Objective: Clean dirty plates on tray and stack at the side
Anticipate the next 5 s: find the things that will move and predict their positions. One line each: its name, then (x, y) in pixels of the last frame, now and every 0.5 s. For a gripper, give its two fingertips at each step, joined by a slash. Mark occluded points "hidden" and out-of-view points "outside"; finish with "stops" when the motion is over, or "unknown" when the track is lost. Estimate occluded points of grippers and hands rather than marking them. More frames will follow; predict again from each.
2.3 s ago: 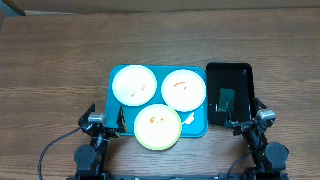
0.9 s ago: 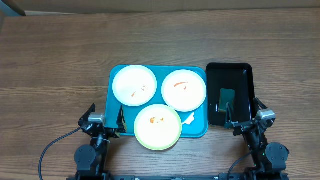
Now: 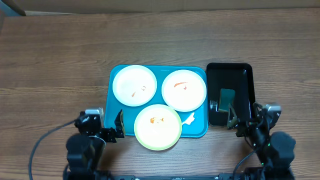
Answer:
robot's left gripper: (95, 111)/(121, 111) (97, 108)/(124, 108) (113, 112)/(132, 111) (126, 121)/(138, 121) (130, 125)/(136, 125) (134, 123)/(134, 123) stops
robot's right gripper: (227, 107)/(252, 104) (225, 95)/(250, 97) (222, 95)/(245, 98) (222, 95)/(245, 98) (222, 95)/(245, 98) (222, 95)/(244, 97) (222, 96)/(235, 98) (221, 102)/(233, 104) (221, 101)/(235, 103) (219, 102)/(232, 104) (218, 104)/(230, 106)

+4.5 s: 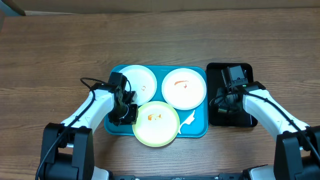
robot's right gripper: (219, 102)/(232, 104) (218, 104)/(230, 106) (218, 104)/(231, 106) (220, 103)/(231, 105) (224, 105)/(224, 105) (221, 104)/(227, 106) (219, 97)/(230, 100) (218, 99)/(229, 102) (219, 104)/(229, 106) (220, 107)/(230, 110) (219, 103)/(232, 106)

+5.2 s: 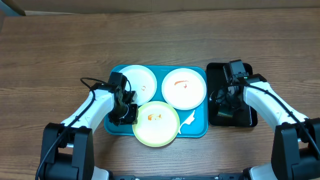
green and yellow sponge: (226, 105) (226, 105) (225, 105) (224, 105) (223, 102) (223, 96) (220, 91) (191, 98) (168, 106) (154, 115) (150, 118)
robot's right gripper: (220, 103)/(232, 106) (219, 105)/(231, 107) (222, 107)/(228, 108) (224, 107)/(225, 108) (224, 108)/(224, 108) (223, 89)/(224, 89) (221, 92)/(221, 92) (189, 101)/(190, 101) (162, 111)/(162, 111) (149, 125)/(149, 125) (155, 119)/(155, 119)

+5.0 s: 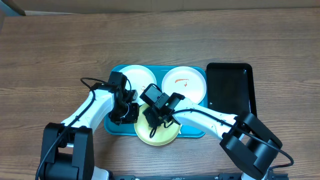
yellow-green plate: (158, 123) (159, 125) (159, 124) (157, 122) (149, 120) (147, 110) (145, 100) (147, 91) (146, 89) (143, 87) (131, 89)
green and yellow sponge: (150, 118) (164, 118) (169, 111) (177, 99) (218, 86) (223, 91) (228, 97) (225, 103) (222, 100) stops
robot's left gripper: (136, 122)/(136, 122) (137, 122)/(137, 122) (137, 122)/(137, 122) (136, 122)/(136, 122) (125, 118)/(125, 118) (116, 100)/(116, 100) (127, 93)/(127, 93) (130, 88)/(130, 88) (129, 87)/(129, 87) (127, 85)/(127, 85) (126, 85)/(127, 85)
robot's right gripper: (155, 119)/(155, 119) (168, 117)/(168, 117) (169, 117)/(169, 117) (176, 97)/(176, 97) (222, 87)/(222, 87) (239, 89)/(239, 89) (230, 98)/(231, 98) (228, 103)/(228, 103) (223, 100)/(223, 101) (225, 99)/(225, 99) (225, 103)/(225, 103)

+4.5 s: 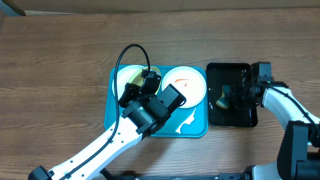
yellow-green plate: (143, 87) (131, 89) (119, 92) (87, 89) (74, 93) (73, 99) (73, 102) stops
white plate: (134, 85) (134, 85) (134, 85) (134, 85) (134, 85) (134, 85) (134, 85) (134, 85) (134, 85) (138, 87) (140, 93)
green and yellow sponge: (225, 97) (224, 99) (224, 102) (224, 102) (224, 103) (224, 103) stops
robot's left gripper: (127, 85)/(127, 85) (126, 85)/(127, 85) (100, 88)/(100, 88) (58, 95)/(58, 95) (56, 111)/(56, 111) (51, 117)/(62, 104) (91, 83)/(106, 77) (106, 70)/(125, 71) (110, 73)/(127, 73) (117, 81)/(127, 81) (120, 97)/(122, 97)
robot's right gripper: (225, 99)/(225, 99) (225, 103)/(225, 103) (225, 104)/(225, 104) (225, 104)/(225, 104) (225, 105)/(225, 105) (225, 106)/(225, 106) stops

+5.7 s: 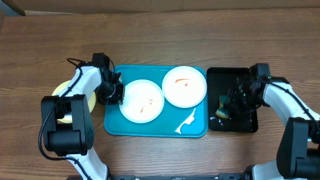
green and yellow sponge: (223, 107) (226, 102) (229, 94) (178, 87) (148, 100) (142, 109) (146, 107) (152, 102) (146, 110) (151, 104) (141, 115)
robot's right gripper: (224, 107)/(224, 107) (226, 104)/(227, 104) (228, 93)/(228, 93) (177, 90)/(177, 90) (148, 104)/(148, 104) (142, 113)/(142, 113) (154, 102)/(154, 102) (152, 107)/(152, 107) (149, 111)/(149, 111) (155, 103)/(155, 103) (148, 115)/(148, 115)

